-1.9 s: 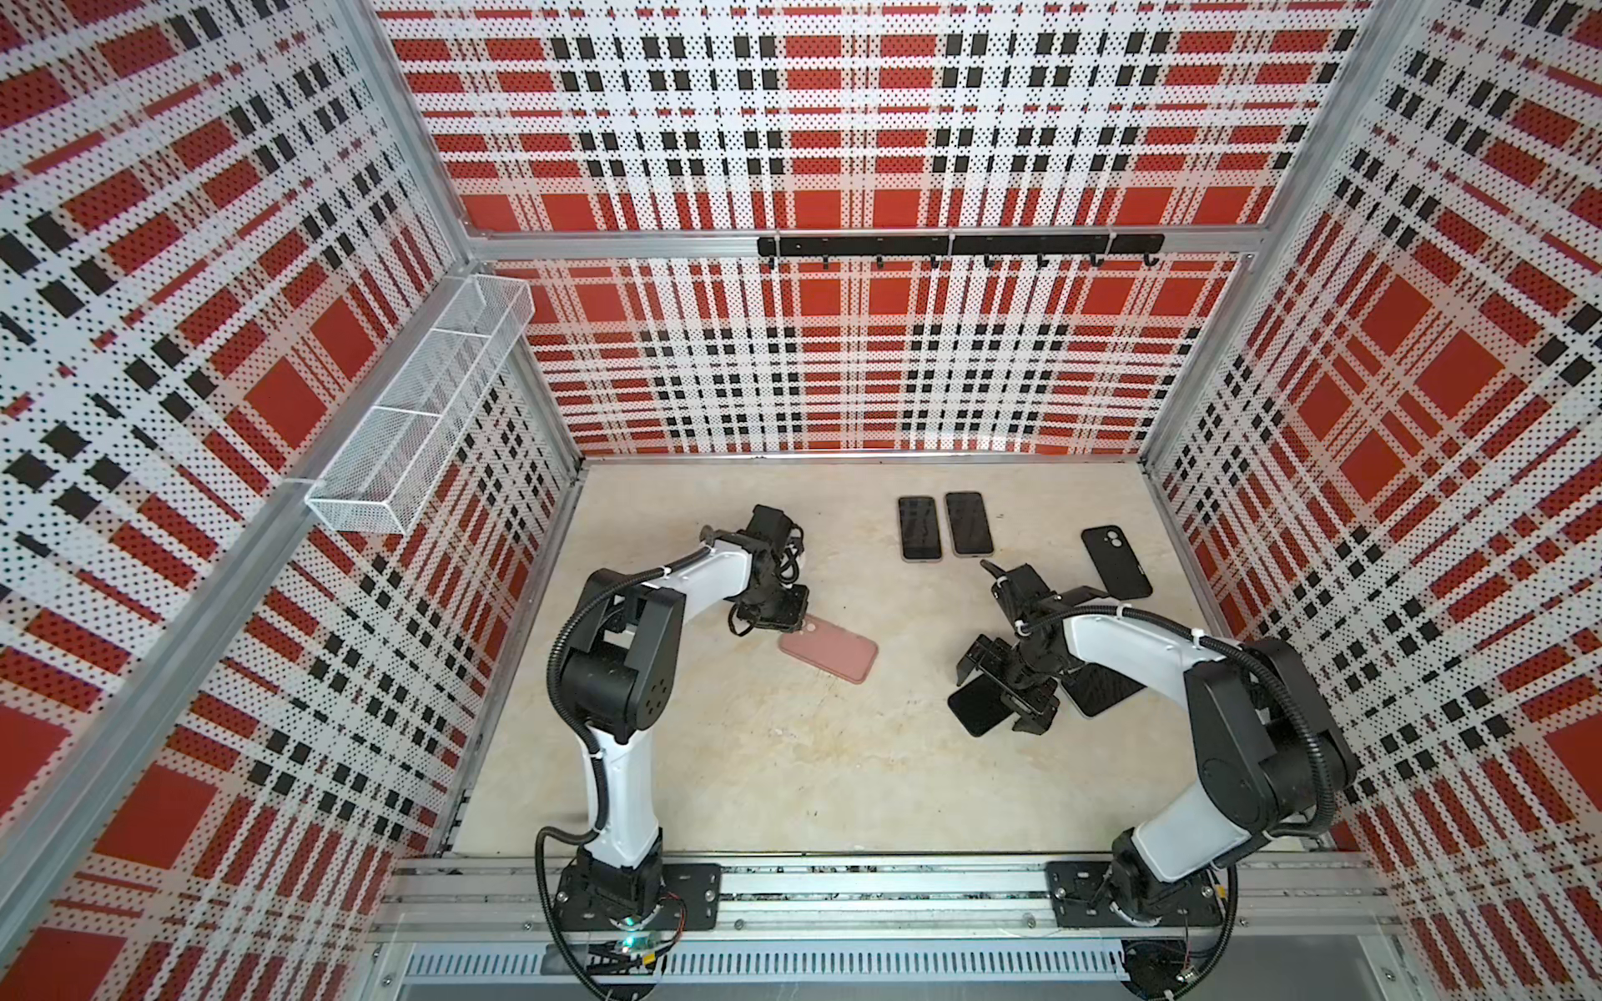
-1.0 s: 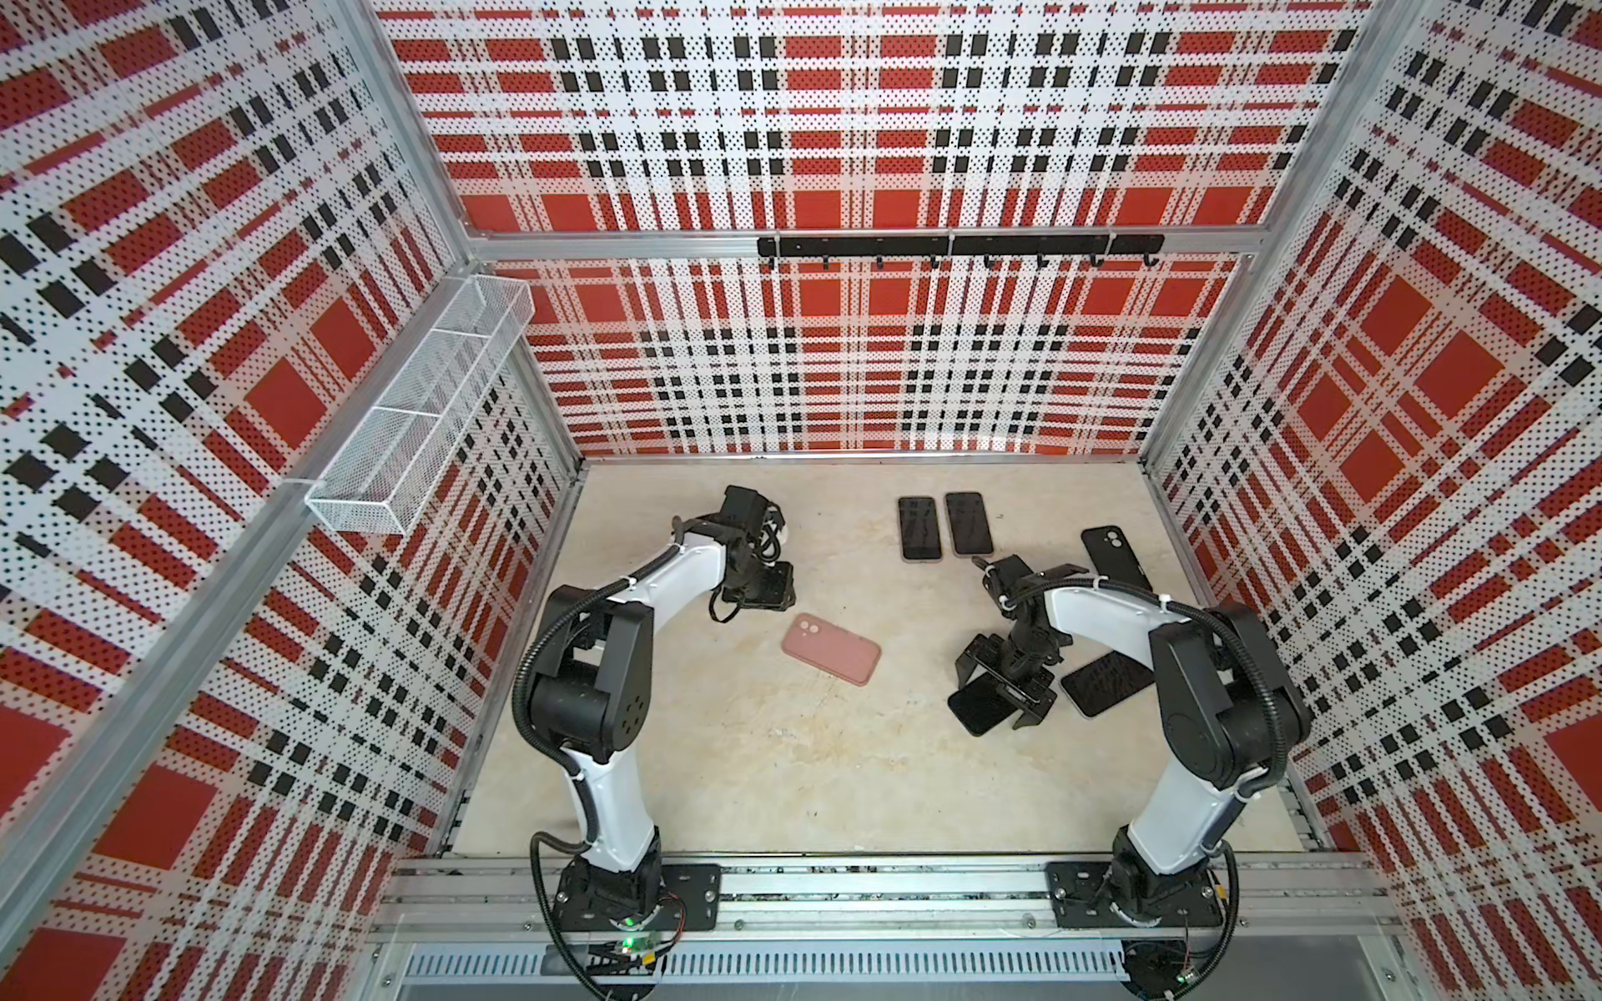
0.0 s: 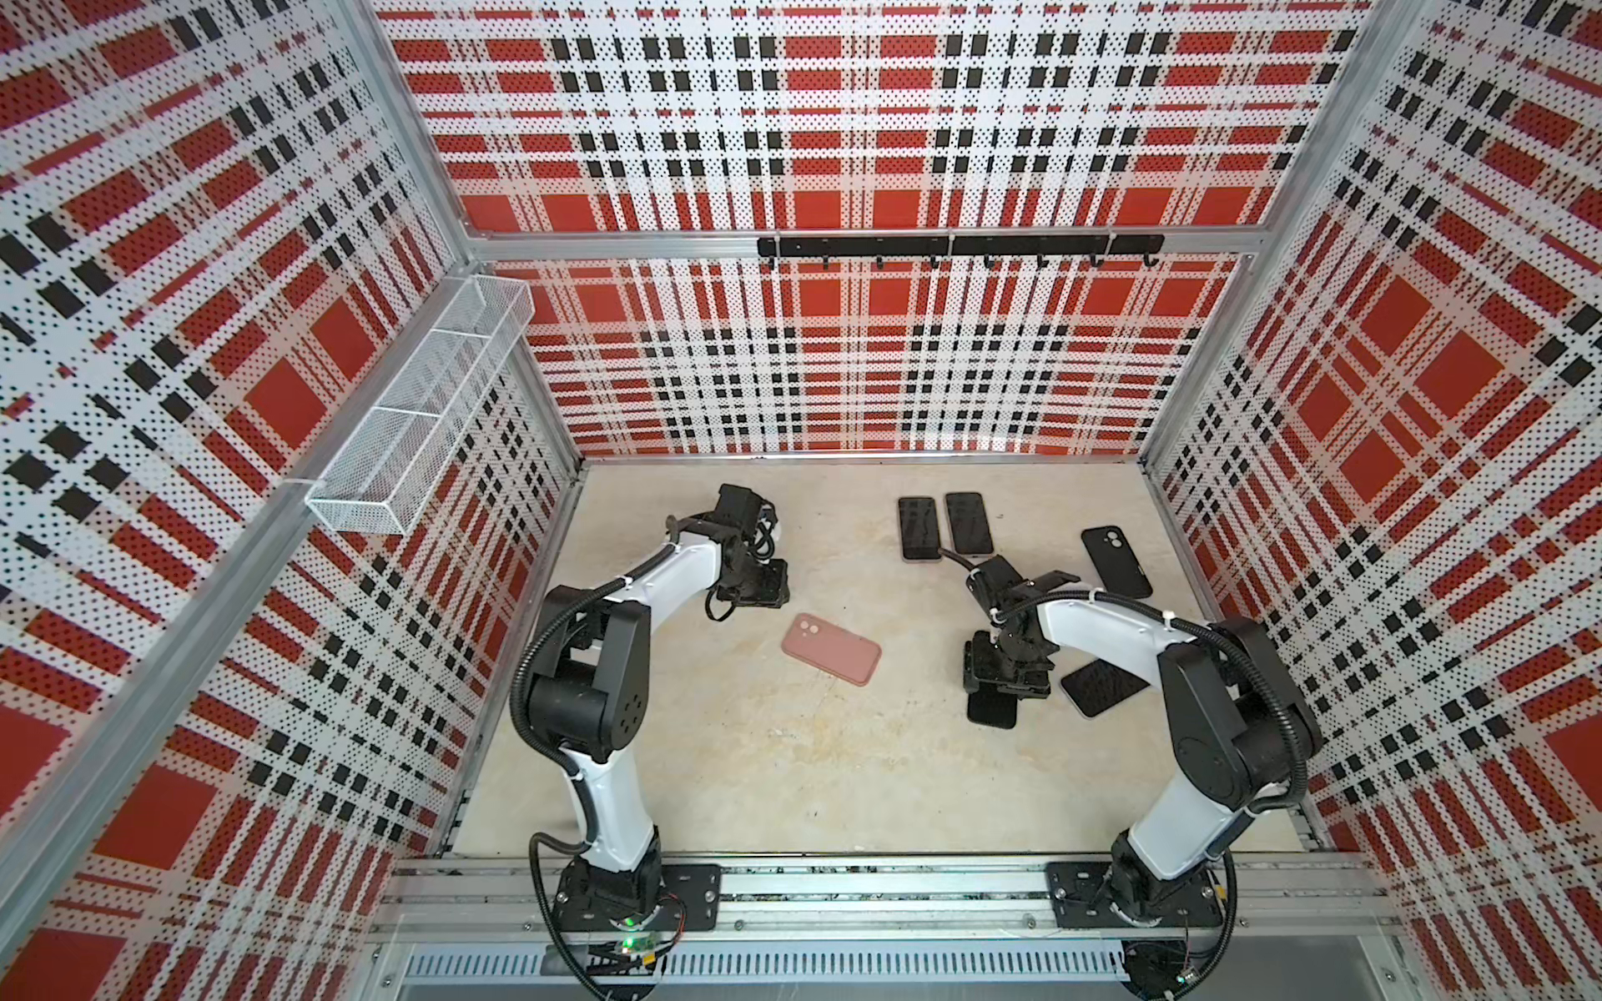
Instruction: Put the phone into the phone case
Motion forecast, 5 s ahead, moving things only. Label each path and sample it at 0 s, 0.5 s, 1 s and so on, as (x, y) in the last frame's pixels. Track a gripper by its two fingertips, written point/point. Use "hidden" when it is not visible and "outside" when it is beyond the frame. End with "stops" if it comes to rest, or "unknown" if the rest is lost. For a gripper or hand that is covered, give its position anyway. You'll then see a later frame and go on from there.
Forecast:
black phone: (994, 688) (982, 679) (970, 670) (949, 659) (910, 651) (903, 652) (898, 637) (885, 599) (897, 594) (922, 606) (936, 606)
robot's left gripper: (769, 597)/(789, 598) (766, 599)/(788, 598) (770, 613)/(792, 608) (812, 611)/(833, 601) (845, 632)/(868, 620) (875, 642)/(884, 638) (879, 628)/(882, 625) (868, 582)/(873, 581) (882, 588)/(886, 586) (904, 597)/(907, 595) (912, 595)/(915, 593)
robot's right gripper: (969, 689)/(1015, 695) (948, 697)/(1001, 677) (949, 697)/(996, 684) (937, 678)/(972, 657) (917, 686)/(929, 648) (916, 683)/(919, 640) (927, 661)/(944, 603) (1002, 587)/(1054, 581) (975, 613)/(985, 621) (969, 611)/(970, 619) (963, 611)/(963, 616)

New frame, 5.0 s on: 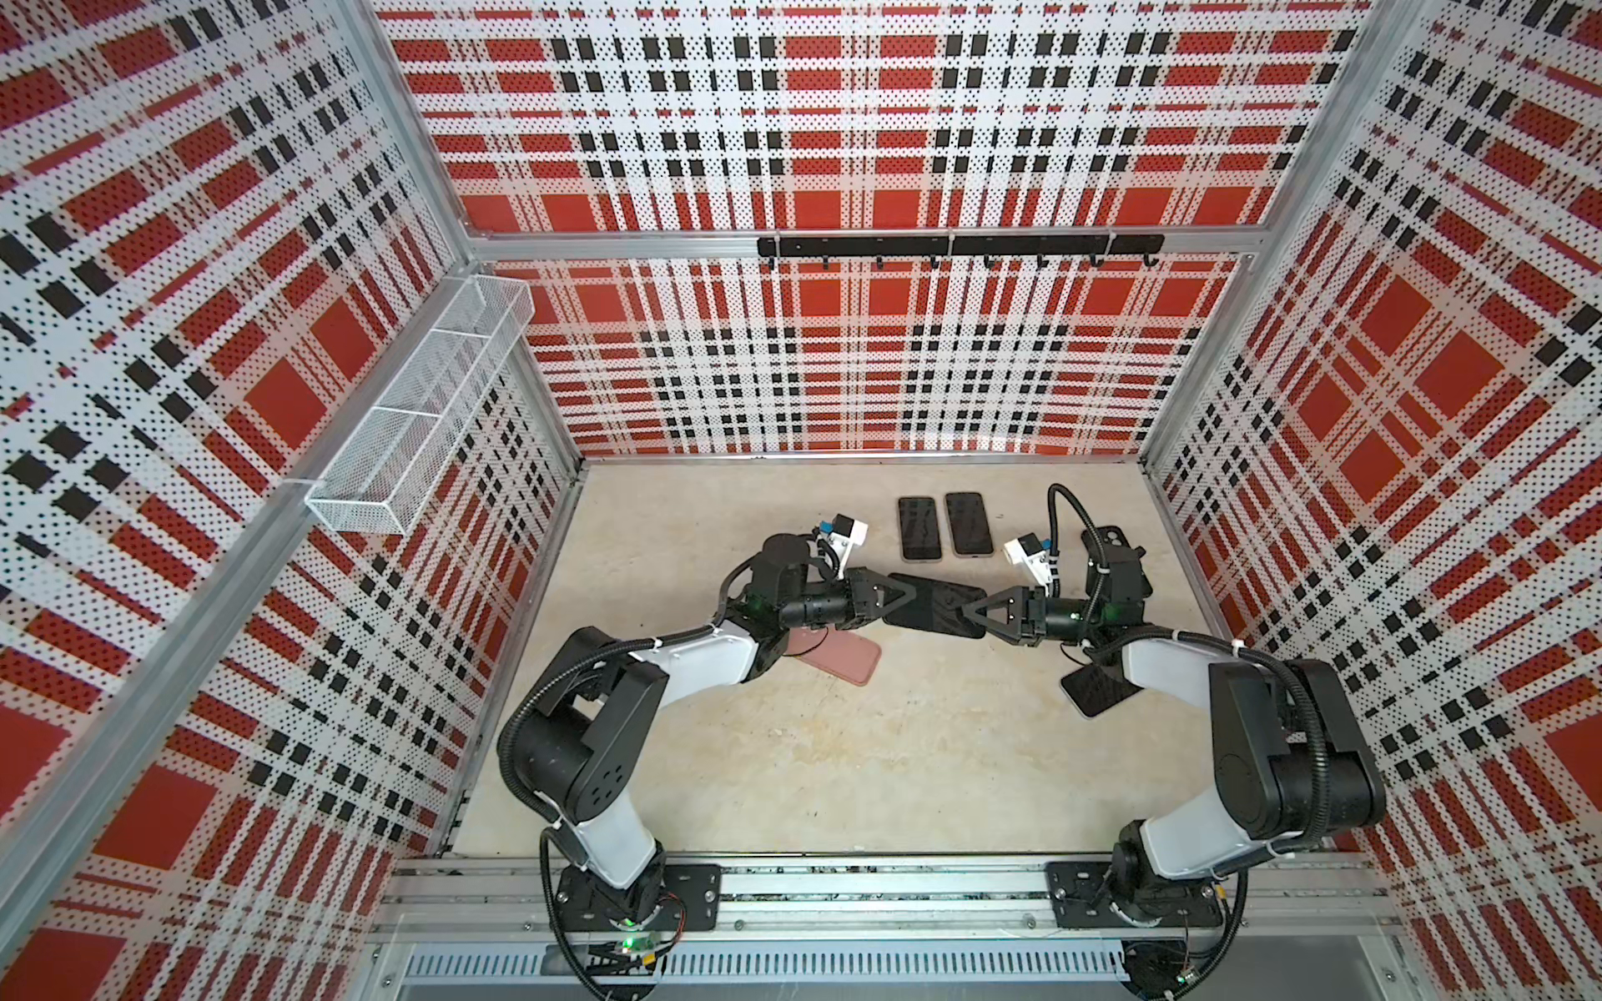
black phone: (936, 606) (936, 596) (931, 563) (940, 591) (948, 619) (948, 639) (940, 654) (931, 656) (921, 658) stops
pink phone case: (831, 651) (831, 651) (831, 648) (831, 648) (831, 648) (842, 640) (861, 642) (874, 653) (886, 663) stops
robot's left gripper: (912, 595)/(915, 593) (906, 590)/(916, 583) (809, 556)/(831, 545) (775, 598)/(801, 592) (779, 616)/(798, 615) (794, 630)/(799, 630) (827, 650)/(828, 650) (834, 661)/(848, 659) stops
robot's right gripper: (963, 611)/(963, 616) (965, 599)/(964, 601) (960, 566)/(959, 567) (960, 585)/(962, 586) (976, 629)/(977, 631) (974, 635)/(975, 637) (956, 661)/(958, 663) (946, 665)/(948, 667) (944, 656)/(946, 658) stops

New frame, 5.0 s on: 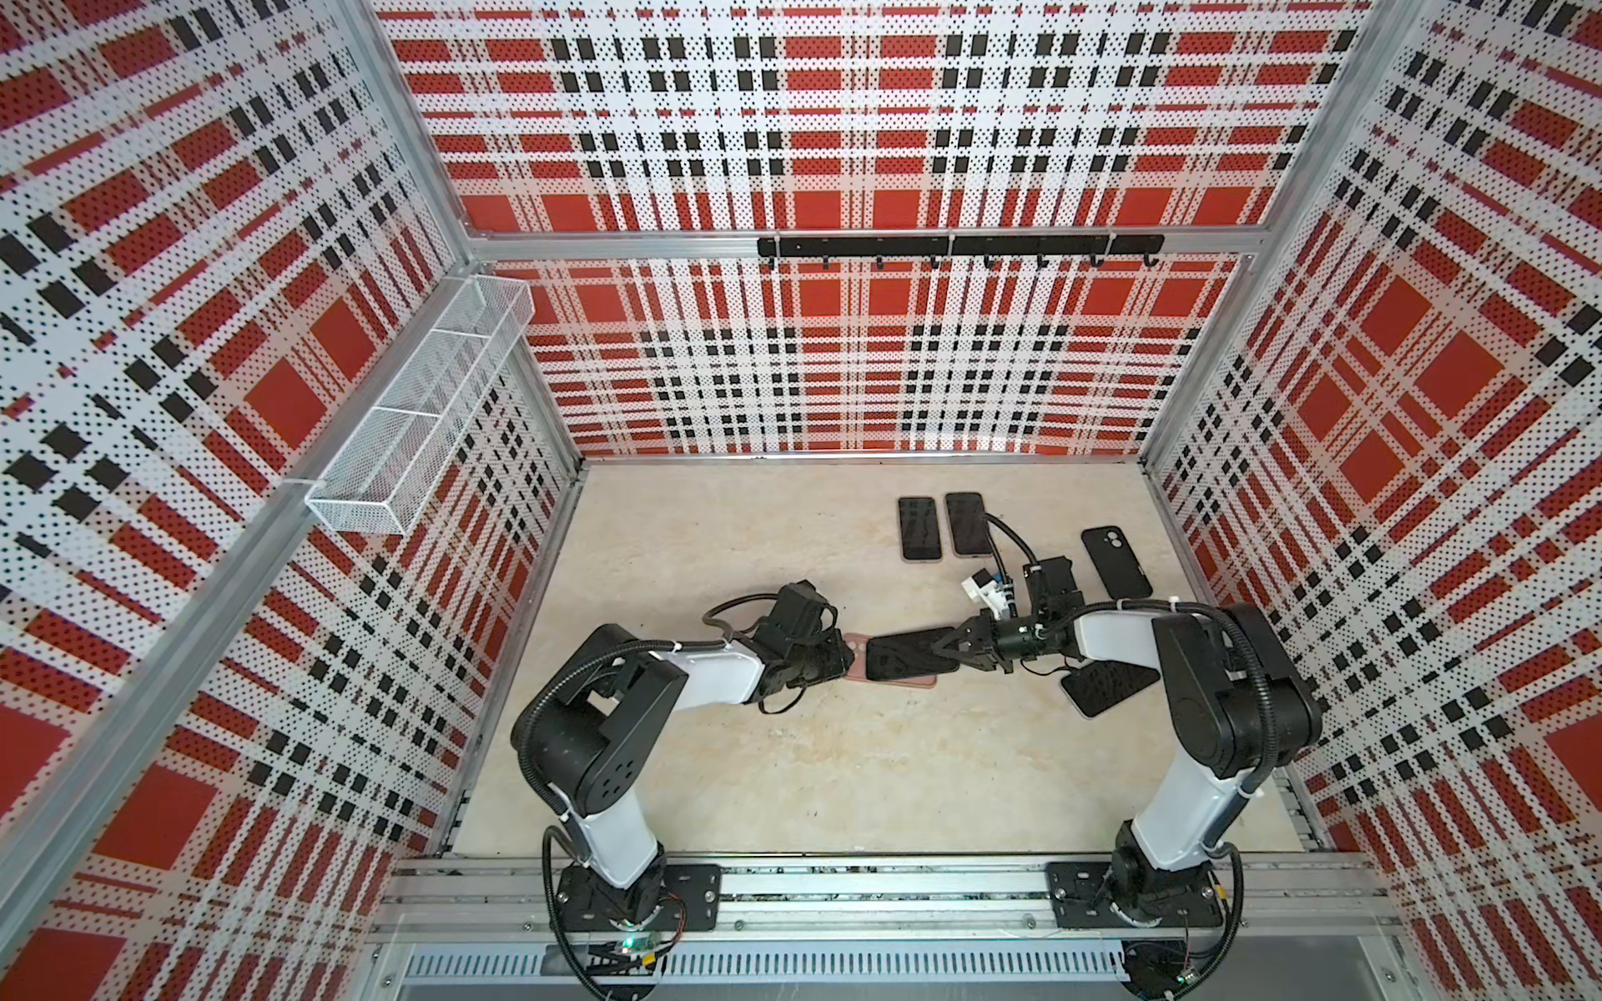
robot's right gripper: (934, 652)/(936, 654) (923, 652)/(925, 654) (920, 656)/(922, 658) (923, 662)/(929, 666) (935, 670)/(949, 675) (942, 677)/(957, 682) (938, 680)/(947, 684) (927, 652)/(933, 655) stops

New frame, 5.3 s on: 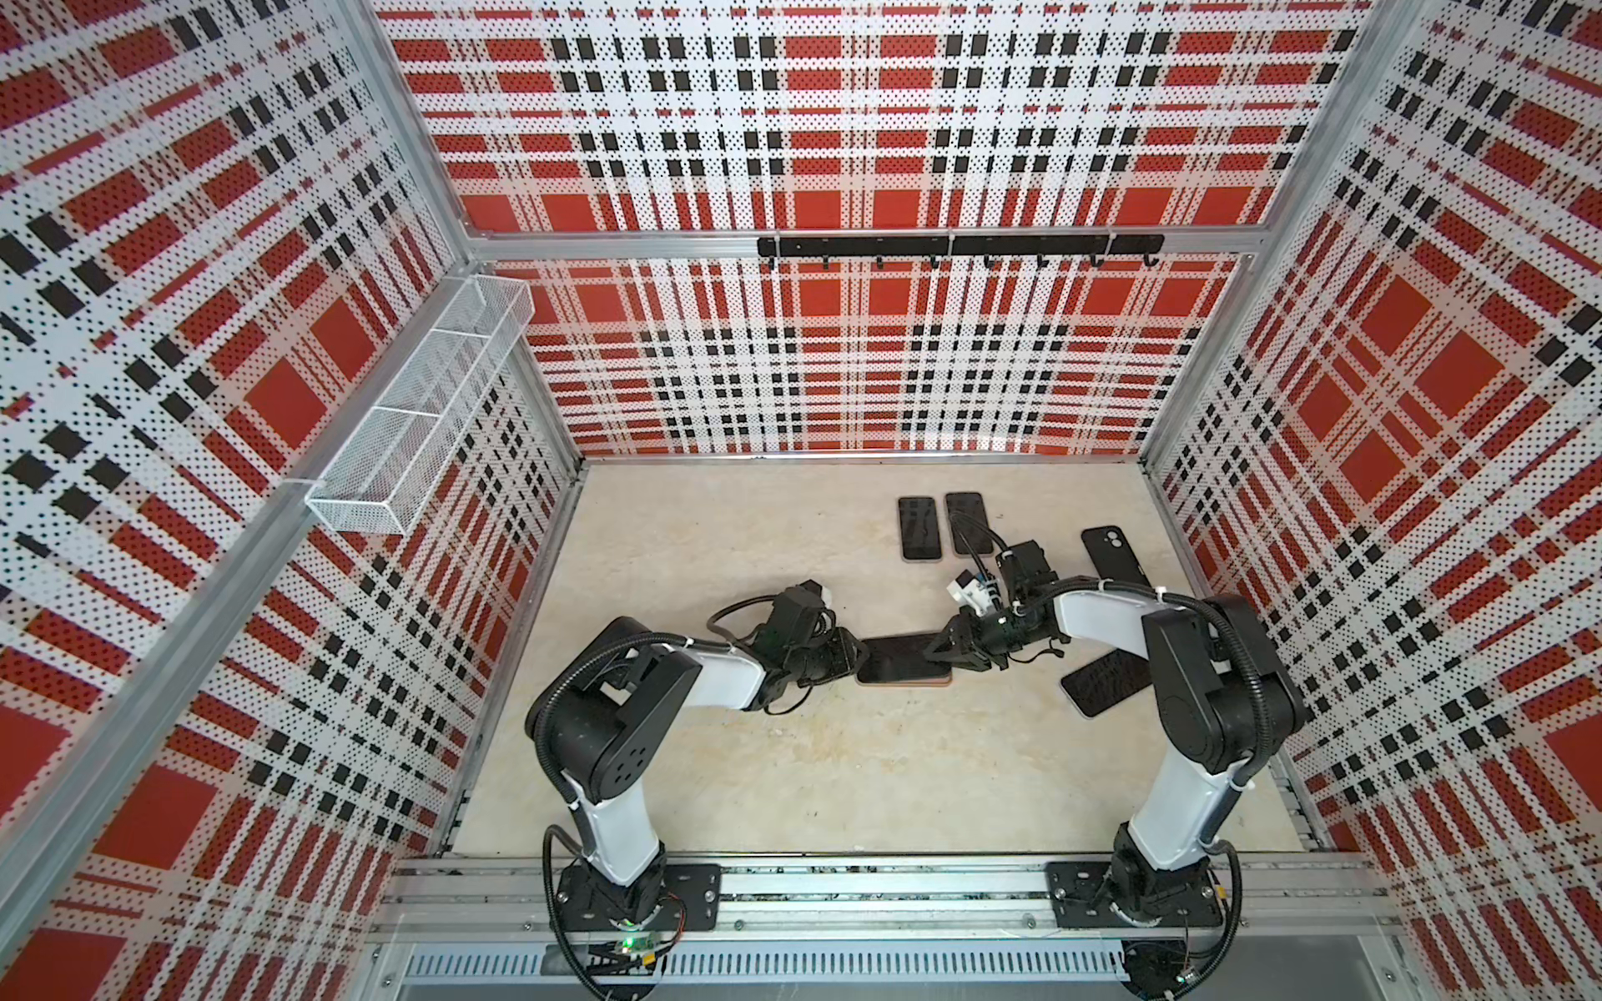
robot's right gripper: (925, 656)/(933, 661) (936, 657)/(952, 664) (947, 667)/(959, 671) (950, 673)/(955, 674) (950, 682)/(954, 683) (948, 684)/(951, 684) (945, 685)/(948, 685) (942, 673)/(953, 674) (952, 655)/(962, 657) (946, 675)/(955, 677) (947, 682)/(952, 683)

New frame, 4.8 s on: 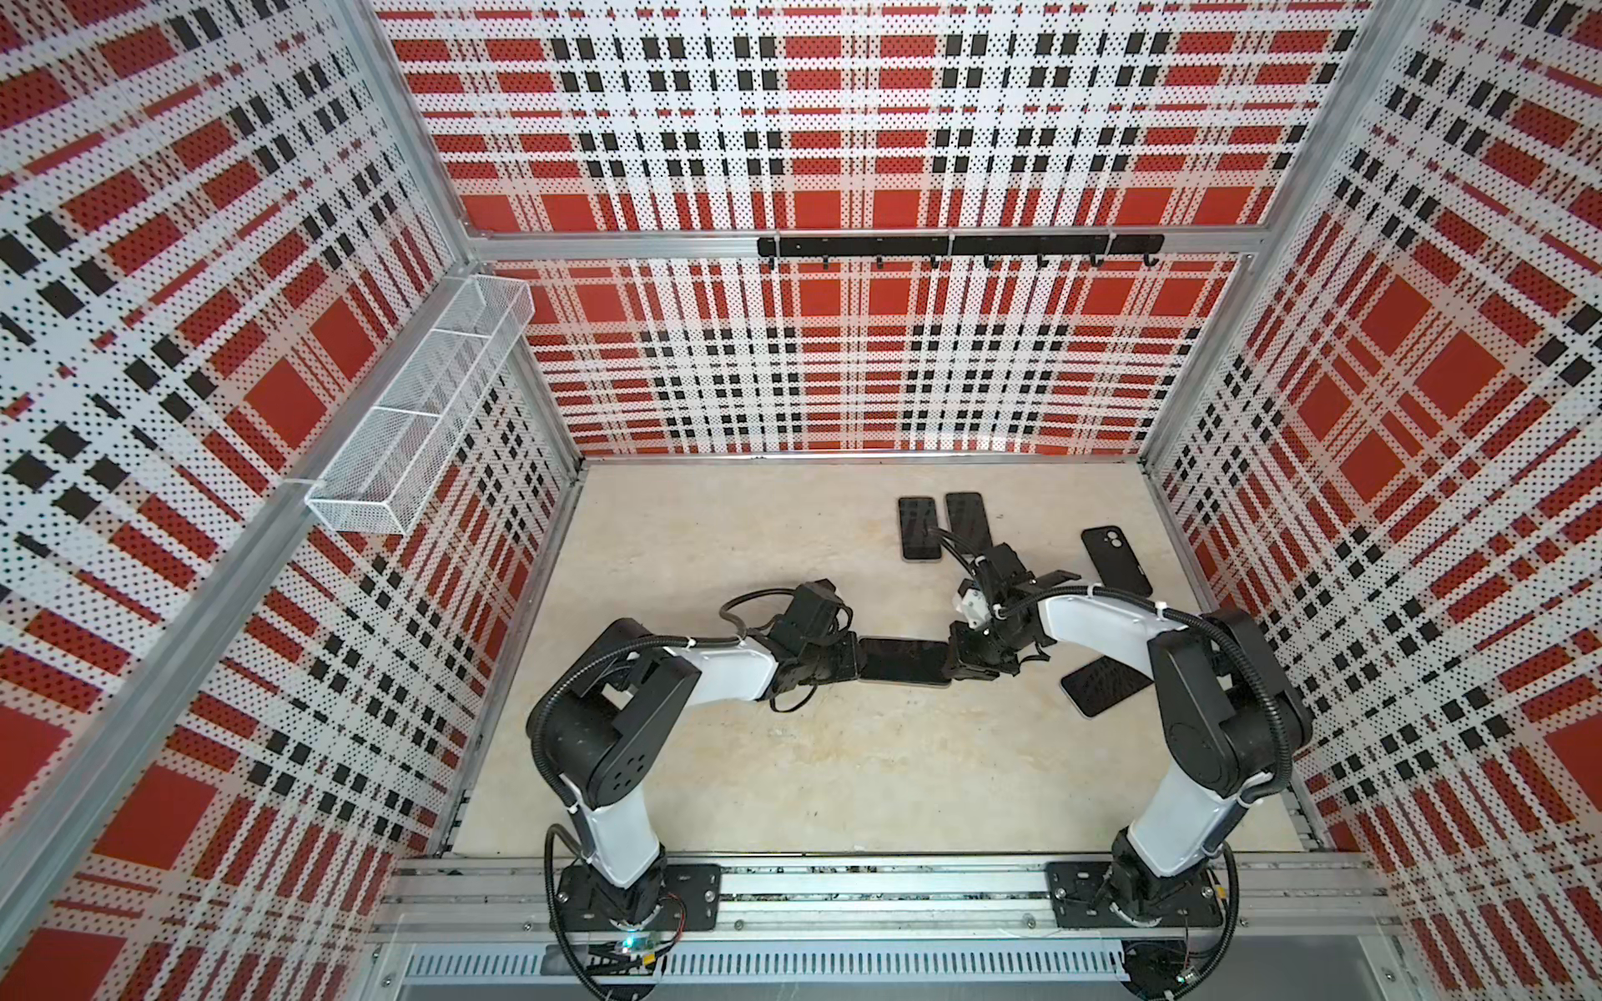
black phone: (901, 661) (901, 661) (901, 661) (901, 661) (901, 661) (901, 661) (895, 665) (869, 673) stops
pink phone case: (901, 661) (901, 661) (901, 661) (901, 661) (901, 661) (901, 661) (895, 666) (869, 676) stops
robot's left gripper: (855, 663)/(866, 661) (855, 663)/(866, 661) (854, 662)/(865, 661) (848, 654)/(858, 653) (855, 645)/(860, 644) (840, 640)/(856, 637) (832, 698)/(858, 693) (820, 689)/(874, 677) (839, 671)/(899, 669) stops
robot's right gripper: (945, 676)/(953, 677) (946, 684)/(951, 685) (945, 687)/(949, 688) (953, 663)/(964, 664) (944, 656)/(951, 656) (939, 623)/(940, 623) (938, 668)/(939, 668) (925, 668)/(937, 668) (942, 665)/(979, 665) (952, 663)/(989, 663) (978, 641)/(1015, 644)

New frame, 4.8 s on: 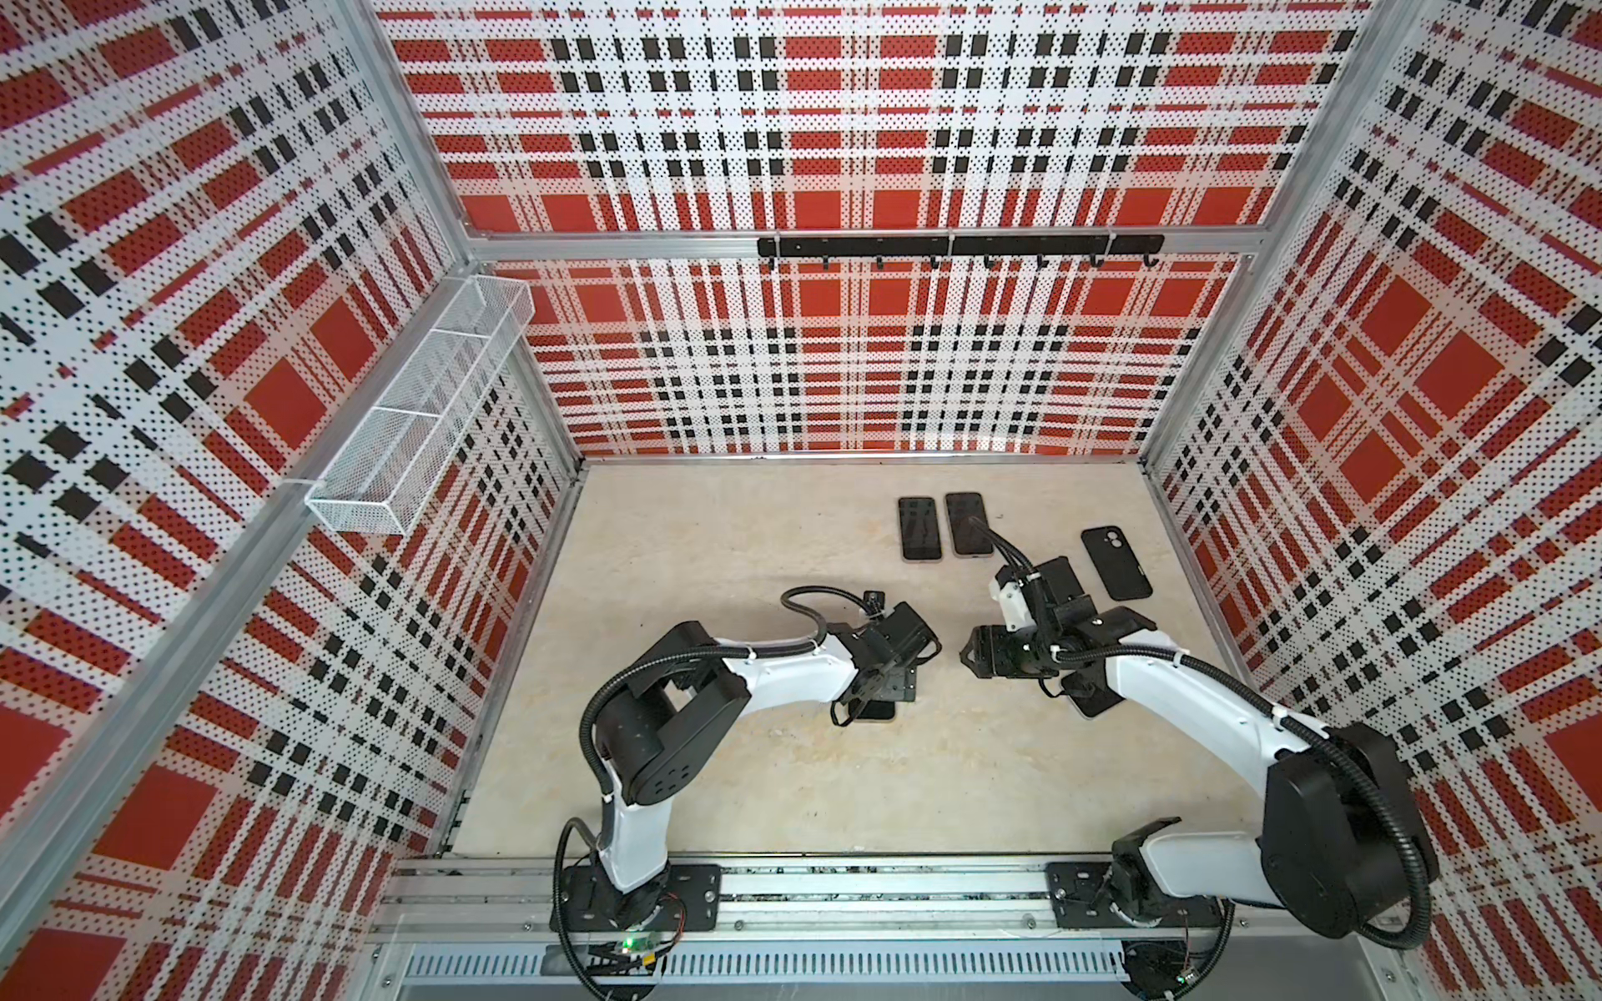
black phone: (869, 673) (871, 653) (868, 578) (866, 533) stops
pink phone case: (869, 676) (871, 656) (868, 581) (866, 536) stops
black phone case: (1116, 561) (1116, 561) (1116, 561) (1116, 561) (1116, 561) (1117, 561) (1120, 564) (1069, 574) (973, 625) (921, 690) (919, 686)
robot's left gripper: (847, 674)/(901, 678) (848, 649)/(894, 652) (844, 548)/(884, 547) (850, 532)/(896, 531) (820, 526)/(874, 523) (787, 615)/(844, 612) (786, 610)/(843, 605) (788, 603)/(844, 596) (726, 611)/(778, 593) (736, 620)/(788, 605) (763, 550)/(819, 545)
robot's right gripper: (963, 656)/(1001, 658) (987, 633)/(1025, 636) (992, 643)/(1031, 645) (1006, 634)/(1045, 638) (1074, 566)/(1103, 569) (1084, 570)/(1111, 571) (1100, 568)/(1104, 568) (1061, 555)/(1063, 554) (925, 671)/(925, 669) (923, 719)/(925, 697) (960, 629)/(993, 597)

